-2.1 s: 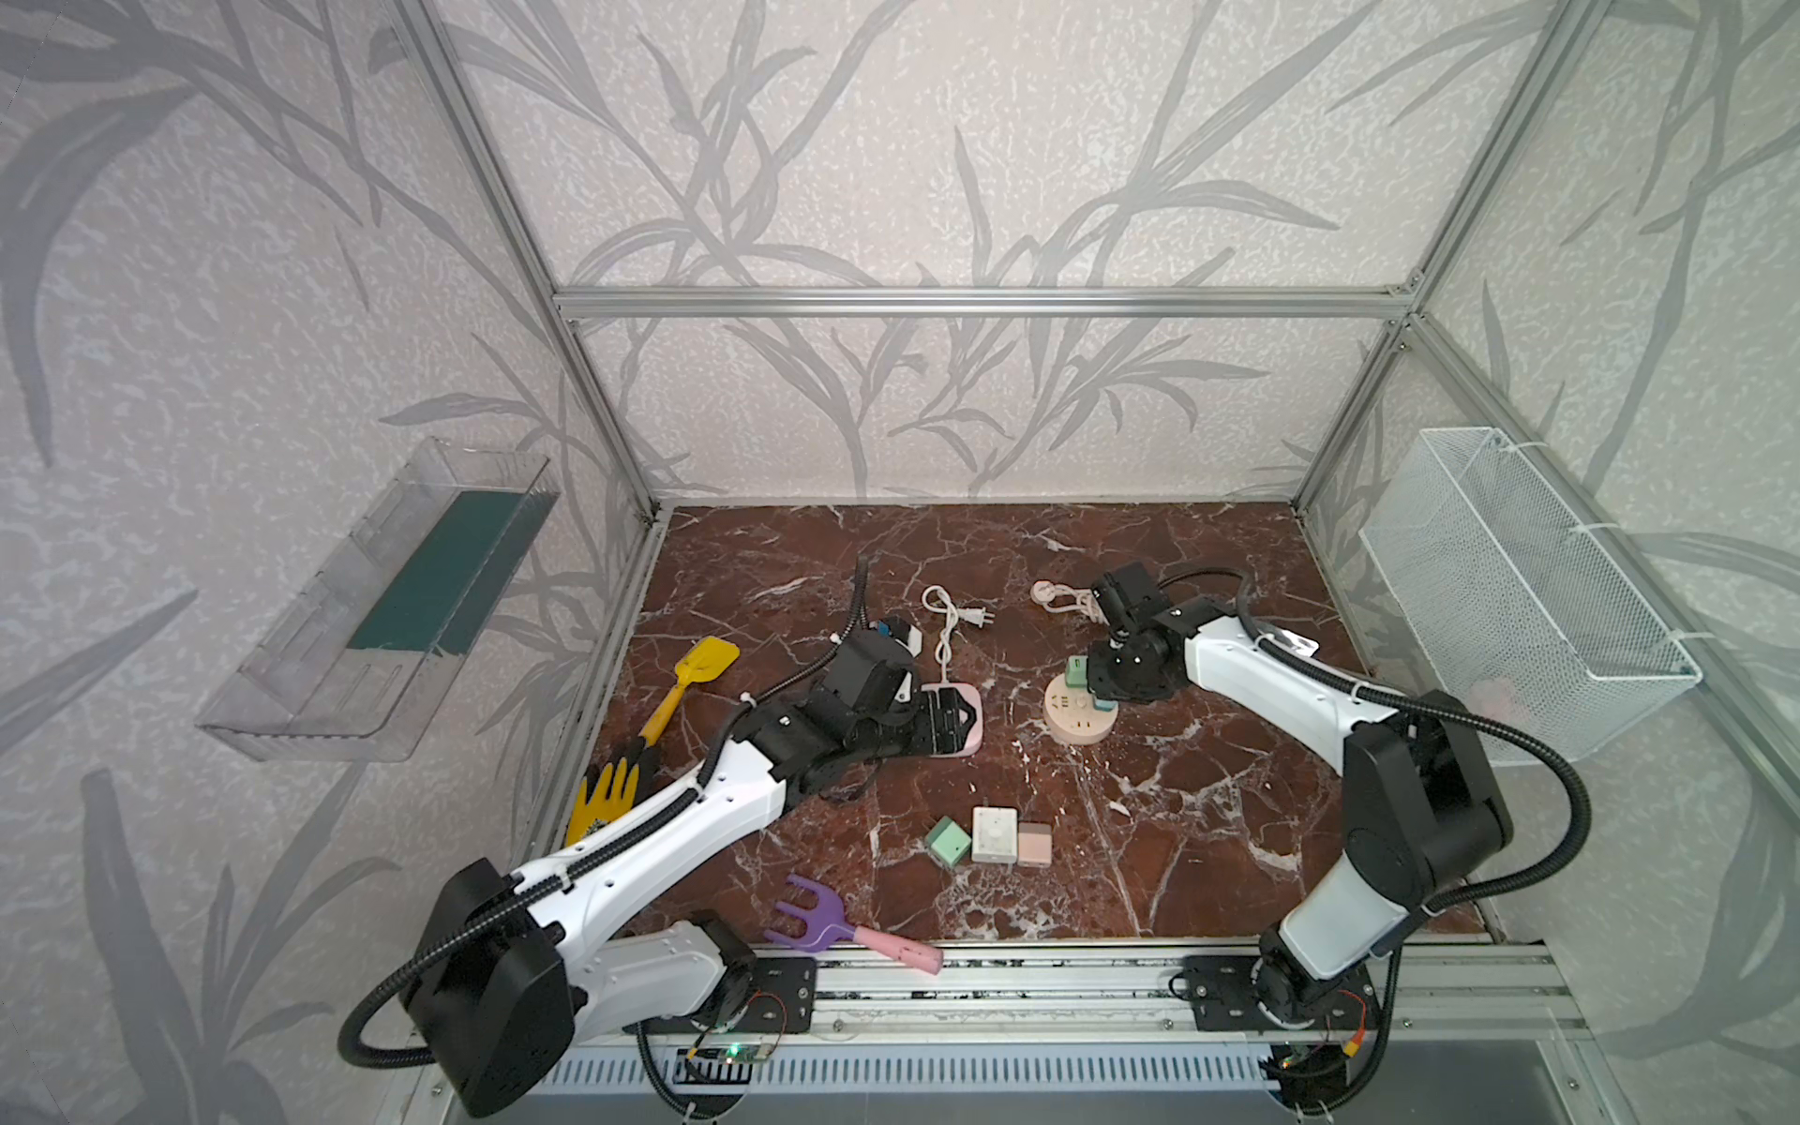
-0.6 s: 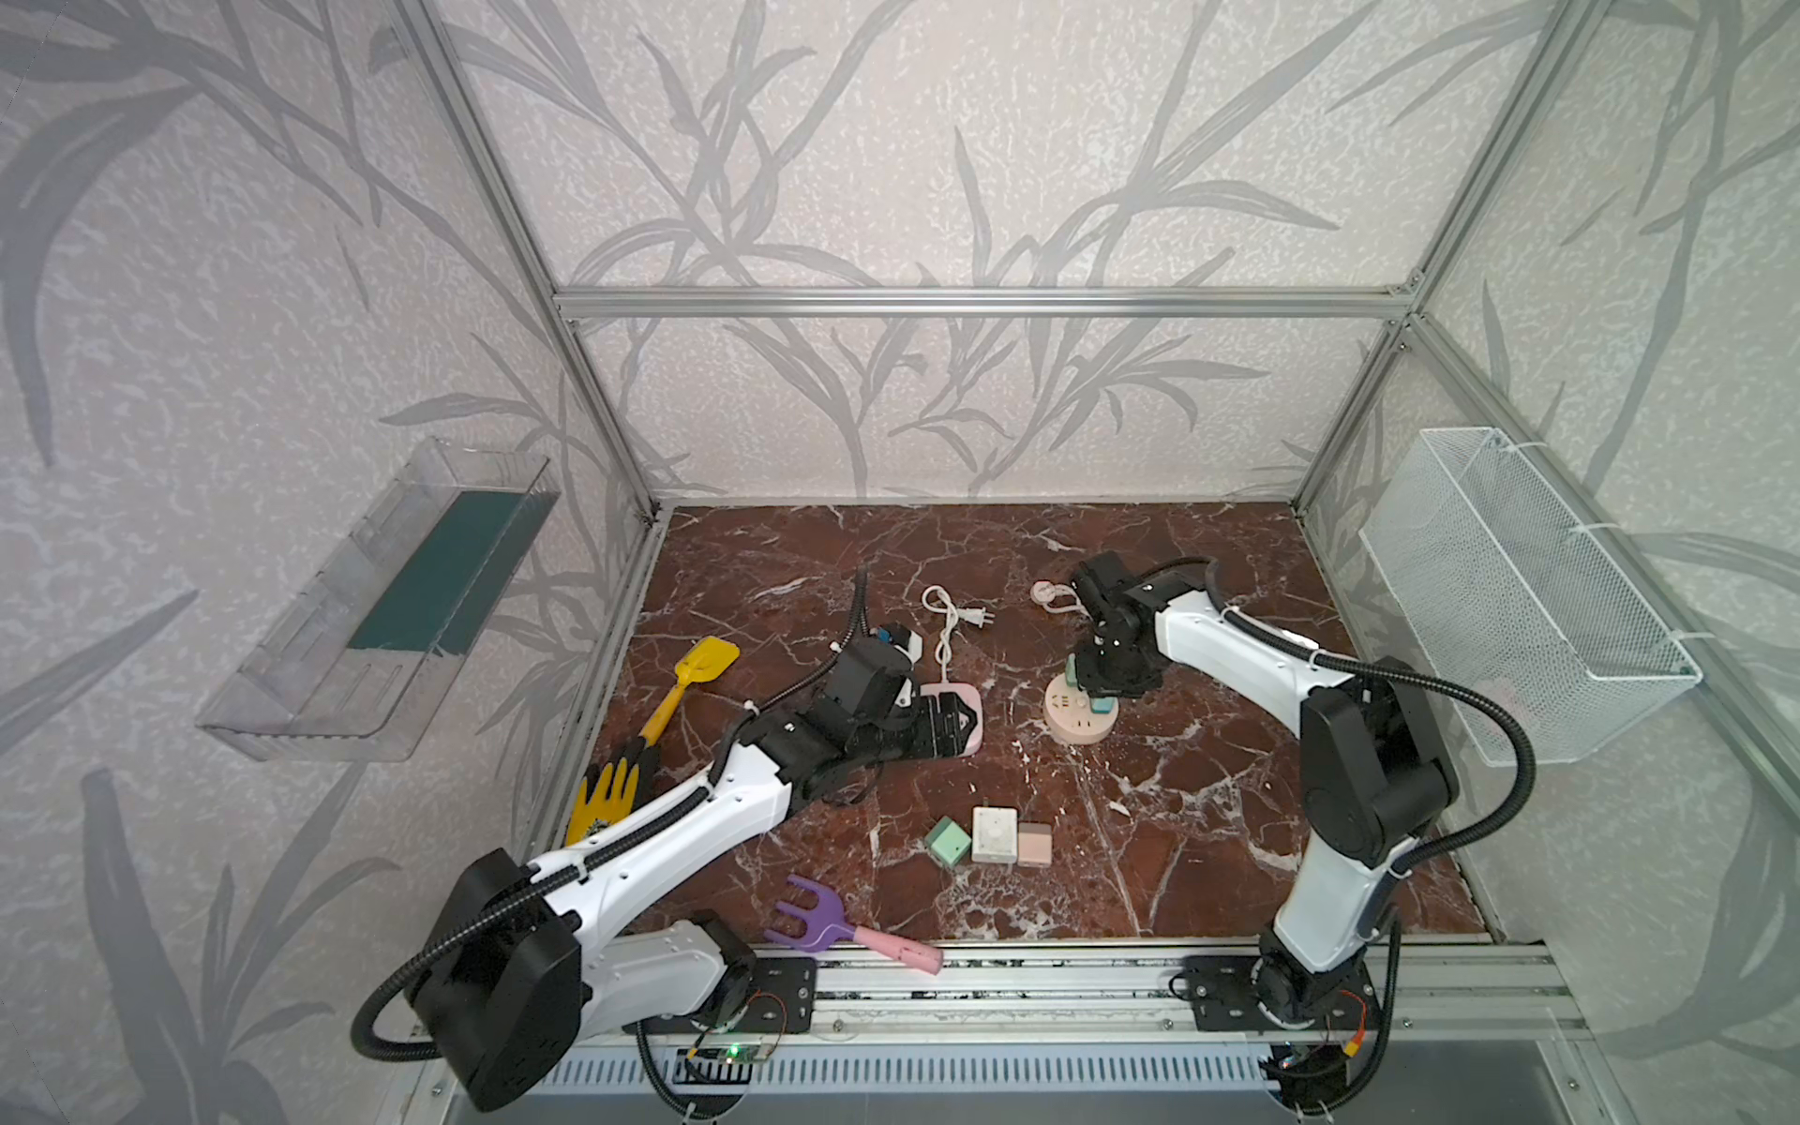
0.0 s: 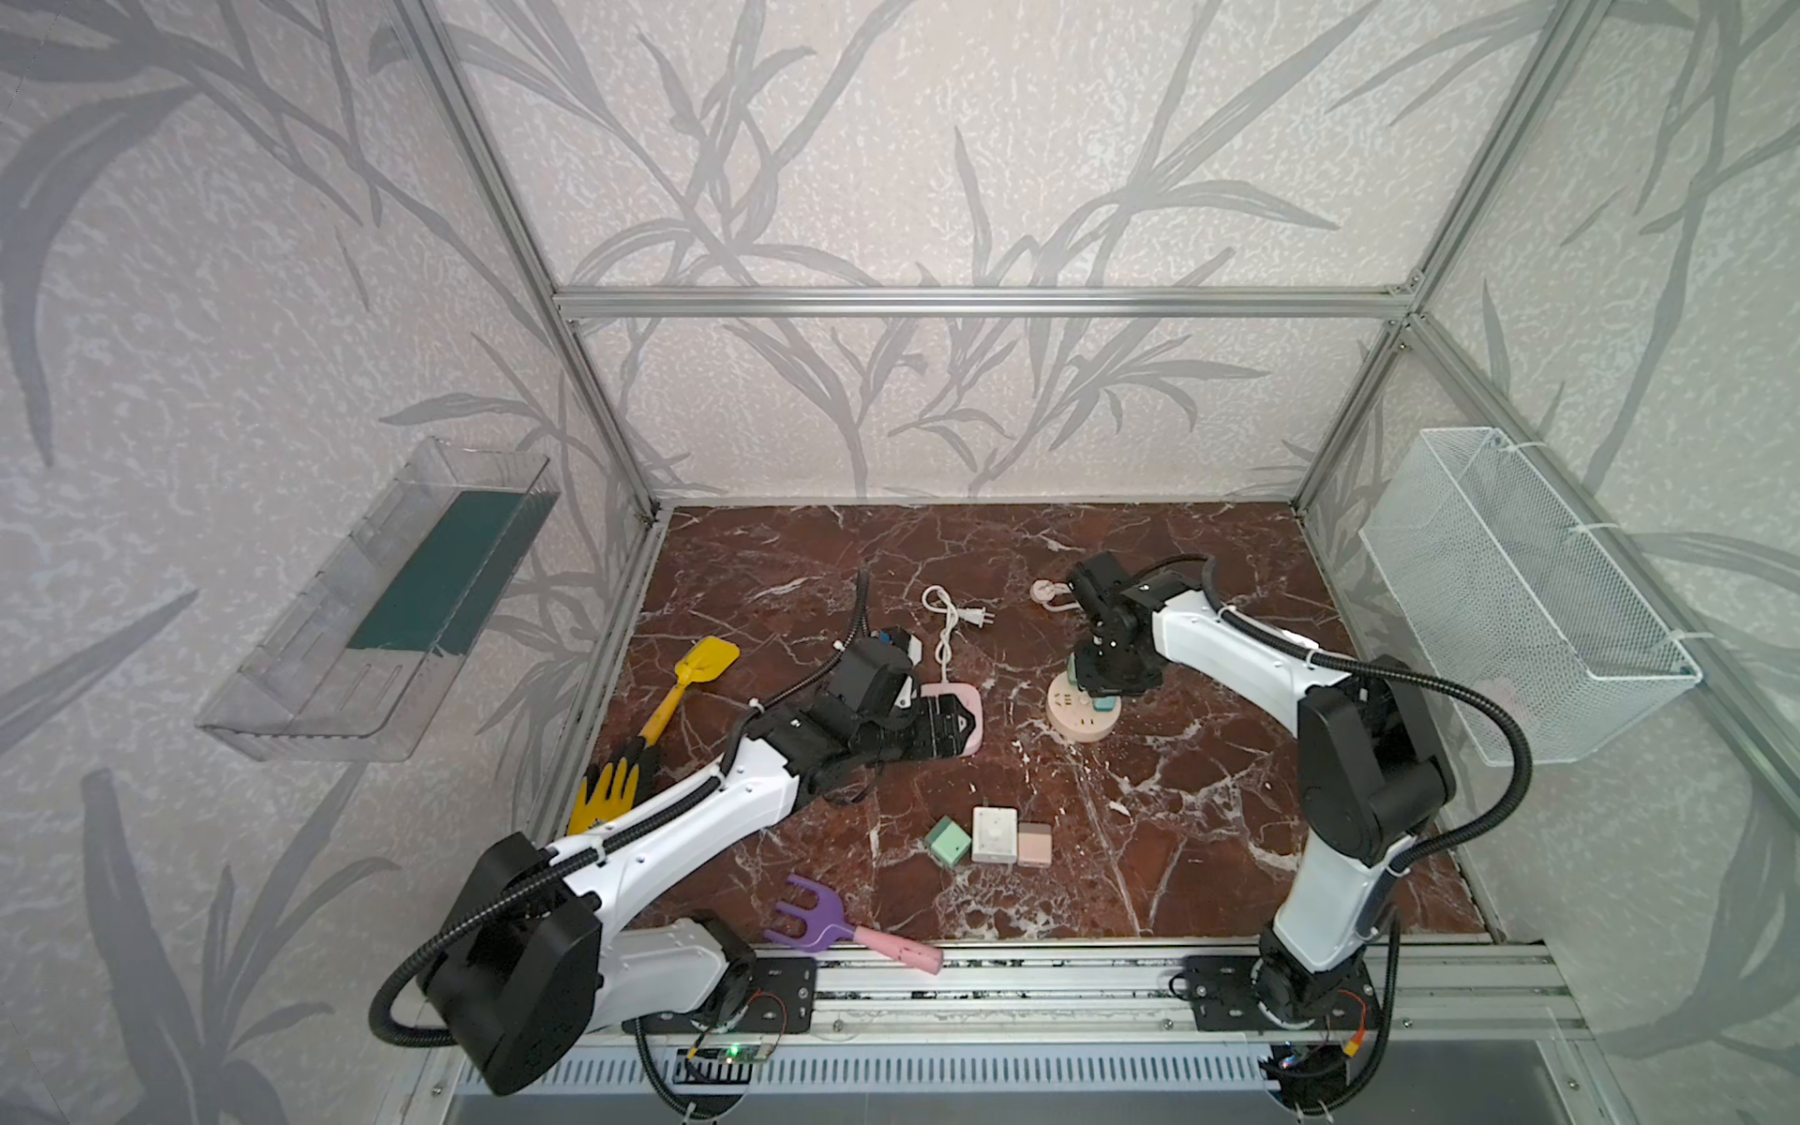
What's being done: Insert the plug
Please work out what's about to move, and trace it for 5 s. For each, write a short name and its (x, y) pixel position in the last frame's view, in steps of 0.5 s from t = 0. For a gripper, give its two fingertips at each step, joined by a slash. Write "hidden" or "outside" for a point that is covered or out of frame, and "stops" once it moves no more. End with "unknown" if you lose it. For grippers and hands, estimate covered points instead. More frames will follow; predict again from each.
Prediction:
right gripper: (1088, 695)/(1122, 695) (1094, 689)/(1128, 689) (1094, 692)/(1131, 692) (1086, 751)/(1119, 754) (1022, 802)/(1059, 805) (1012, 824)/(1050, 825) (1015, 837)/(1054, 838) (1015, 855)/(1055, 852) stops

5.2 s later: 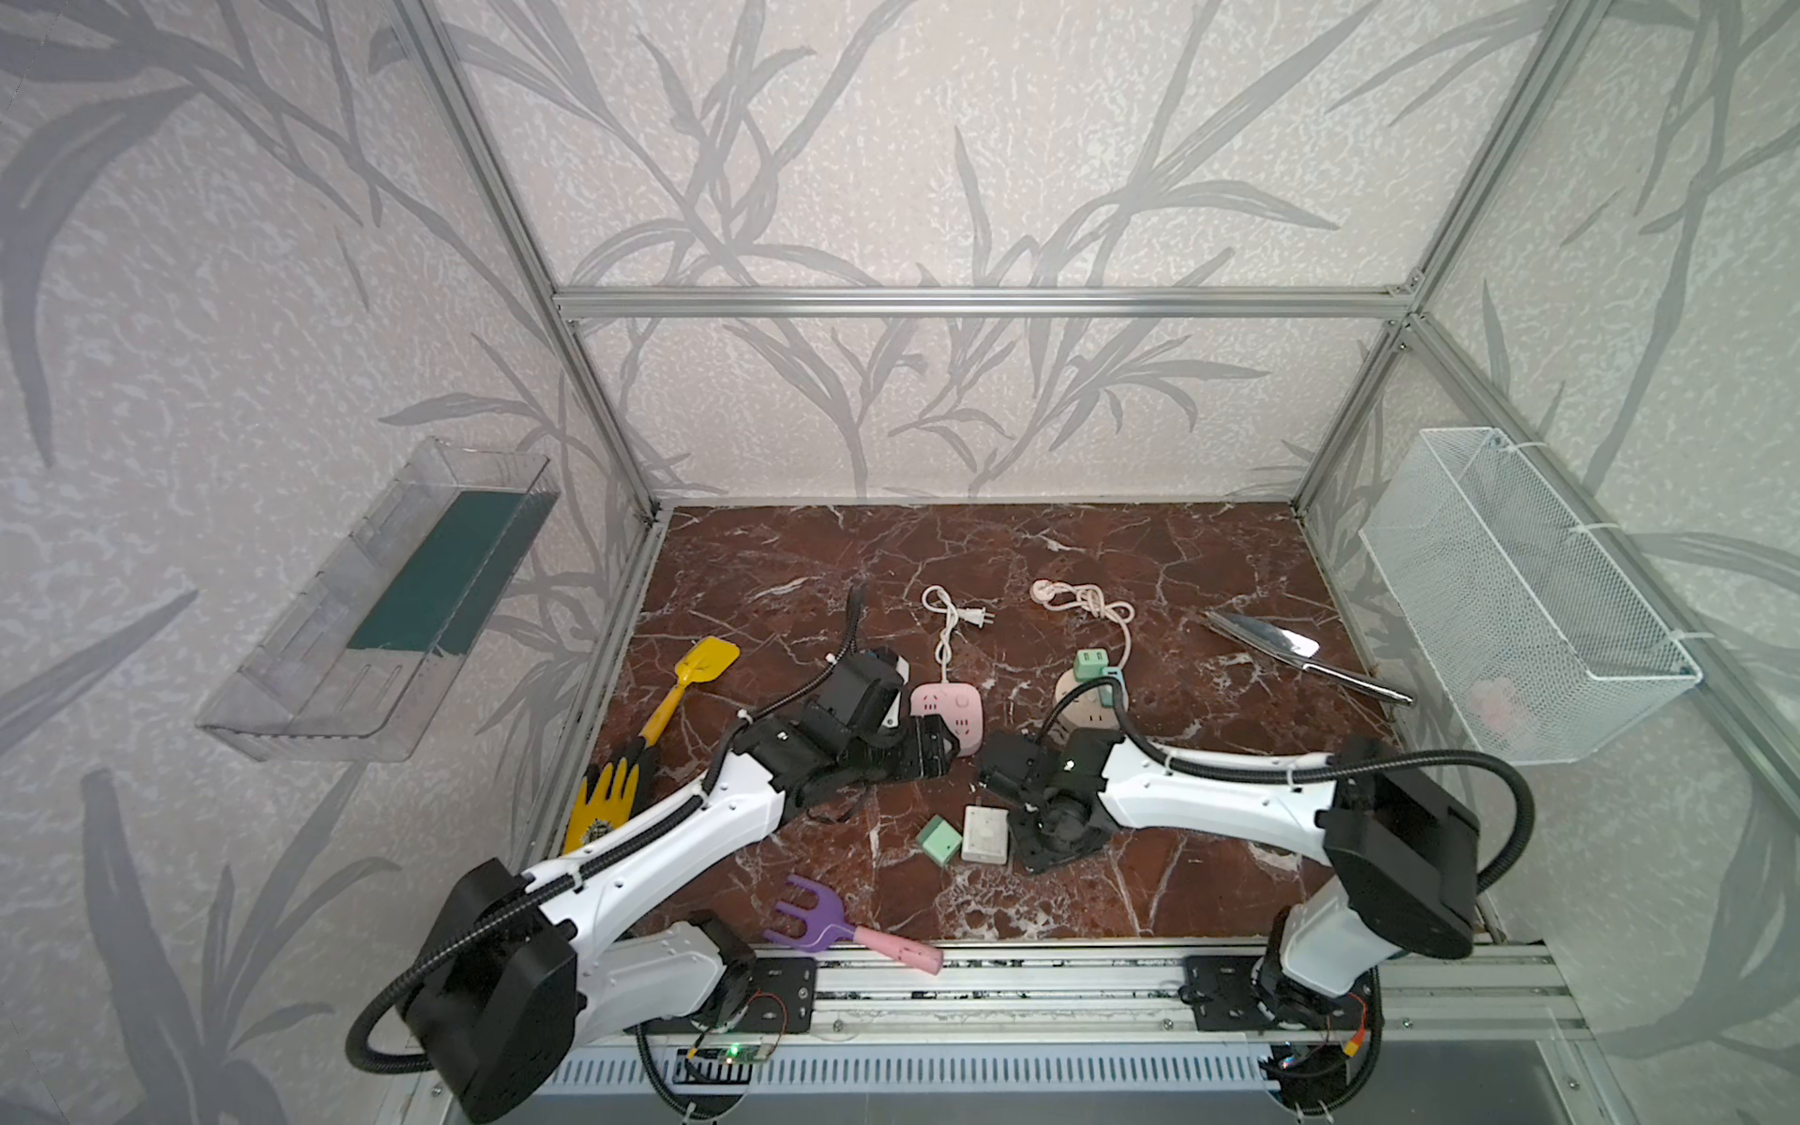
pink plug adapter: hidden hidden hidden hidden hidden hidden hidden (987, 759) (983, 729) (976, 678) (965, 660)
left gripper: (959, 740)/(951, 768) (976, 758)/(969, 783) (993, 759)/(988, 784) (996, 756)/(990, 781) (998, 751)/(993, 776) (997, 749)/(991, 775) (996, 745)/(988, 772) (994, 734)/(984, 761) (983, 703)/(974, 729) (967, 661)/(962, 689) (953, 646)/(950, 674)
right gripper: (1018, 861)/(1052, 858) (1018, 821)/(1045, 840) (1001, 807)/(1032, 829) (989, 802)/(1019, 822) (998, 787)/(1027, 810) (997, 784)/(1025, 807) (993, 779)/(1021, 801) (990, 755)/(1015, 781) (993, 711)/(1012, 739) (998, 664)/(1012, 692) (979, 641)/(987, 668)

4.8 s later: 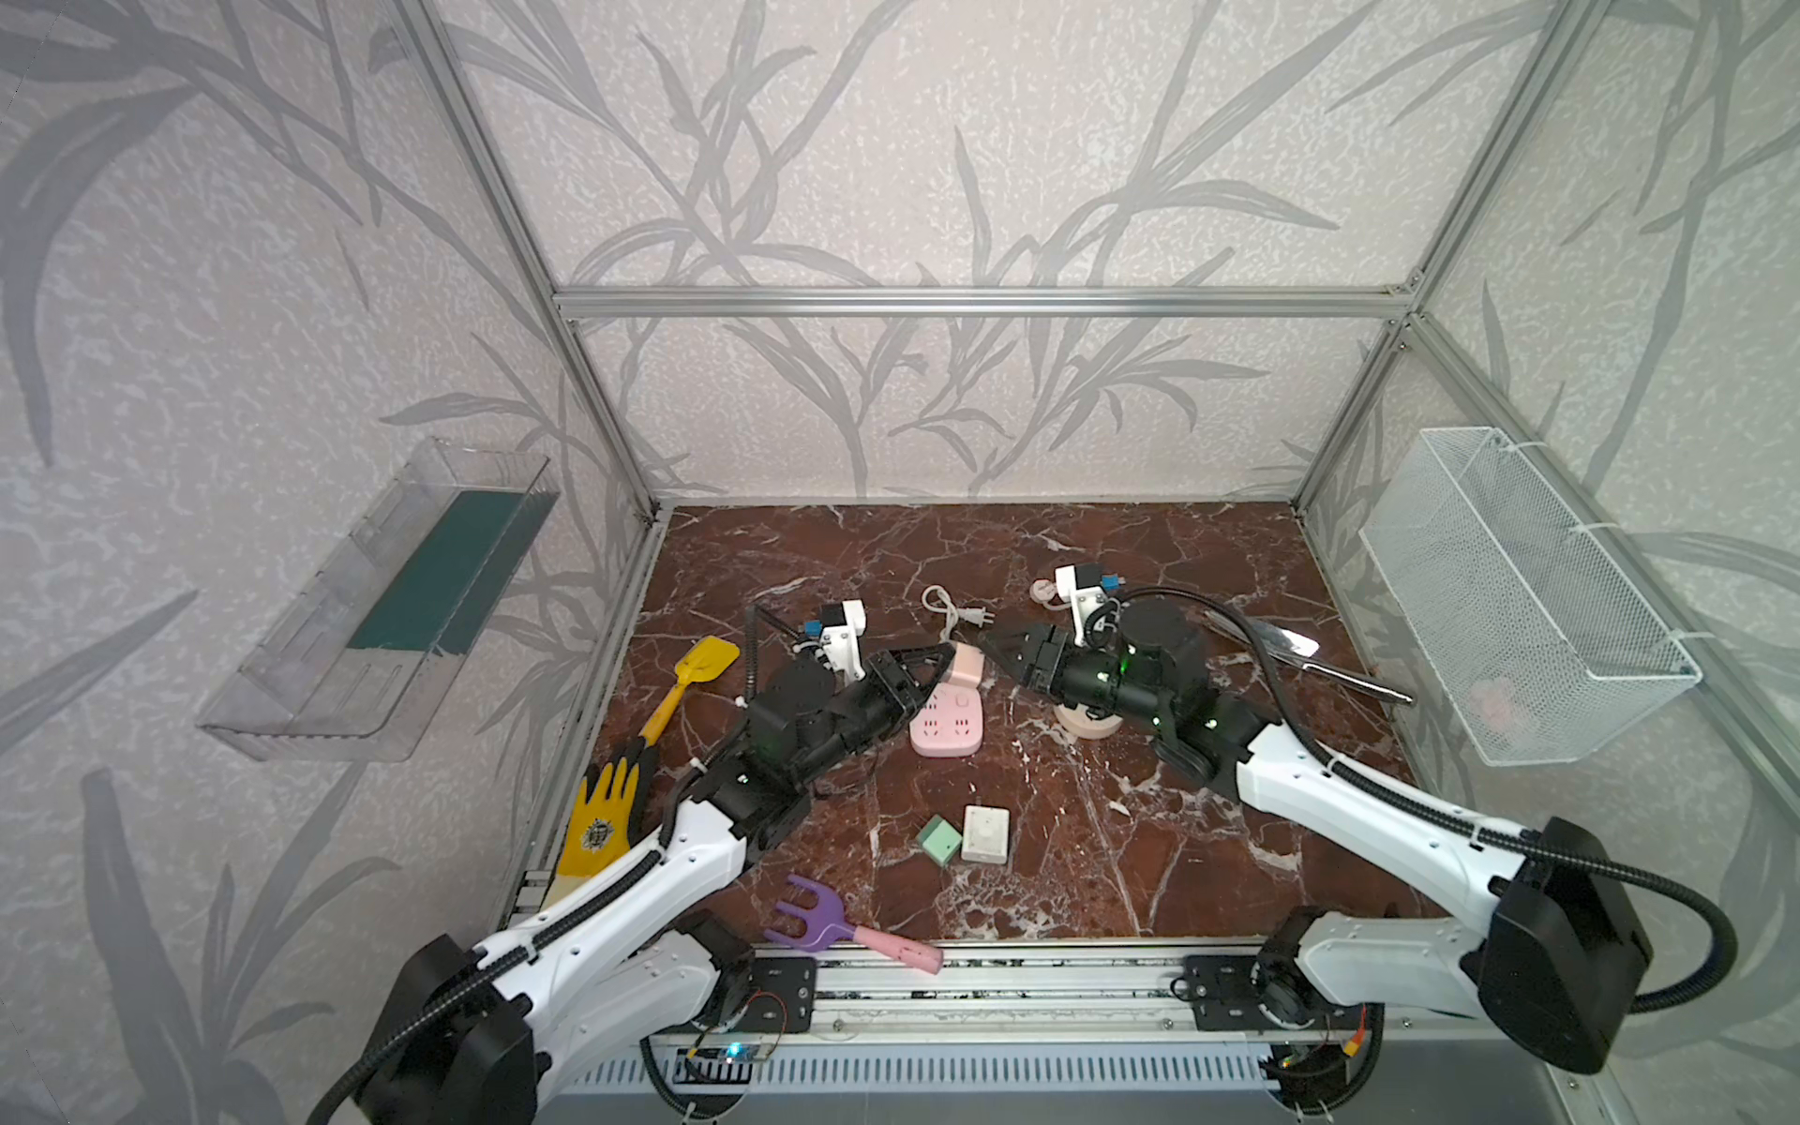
left gripper: (953, 650)/(951, 678) (953, 638)/(948, 667) (948, 622)/(942, 650) (901, 617)/(902, 645) (891, 667)/(891, 698) (901, 728)/(897, 761) (913, 728)/(905, 759) stops
right gripper: (984, 644)/(993, 672) (967, 636)/(976, 661) (967, 624)/(976, 650) (980, 652)/(989, 675) (1021, 667)/(1031, 691) (1064, 676)/(1077, 700) stops

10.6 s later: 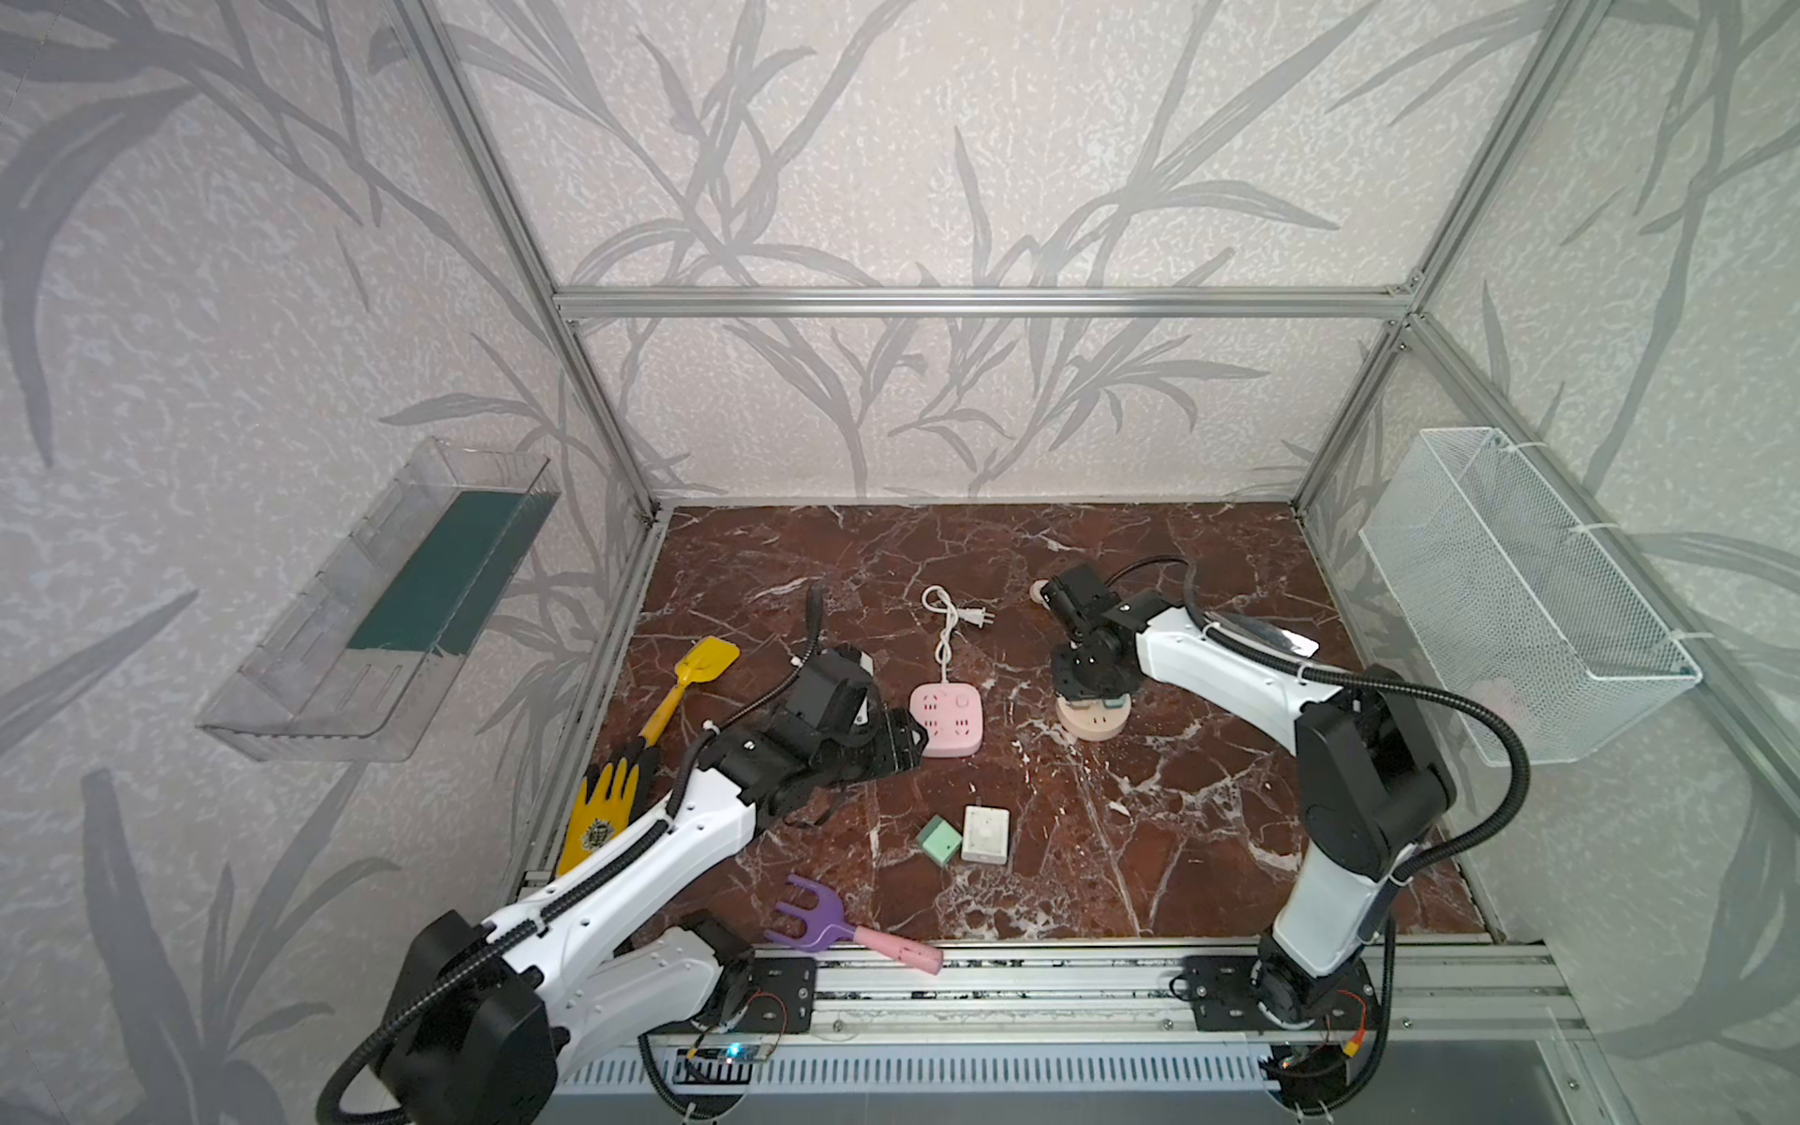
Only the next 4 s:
left gripper: (925, 731)/(917, 759) (925, 740)/(914, 768) (925, 740)/(917, 768) (925, 740)/(916, 768) (921, 739)/(910, 768) (914, 737)/(906, 768) (914, 740)/(906, 768) (914, 784)/(906, 812) (914, 830)/(903, 858)
right gripper: (1057, 686)/(1083, 697) (1052, 683)/(1080, 695) (1049, 675)/(1077, 686) (1049, 675)/(1077, 686) (1050, 675)/(1078, 686) (1056, 674)/(1082, 688) (1079, 670)/(1091, 694) (1049, 746)/(1068, 768) (1036, 759)/(1058, 781)

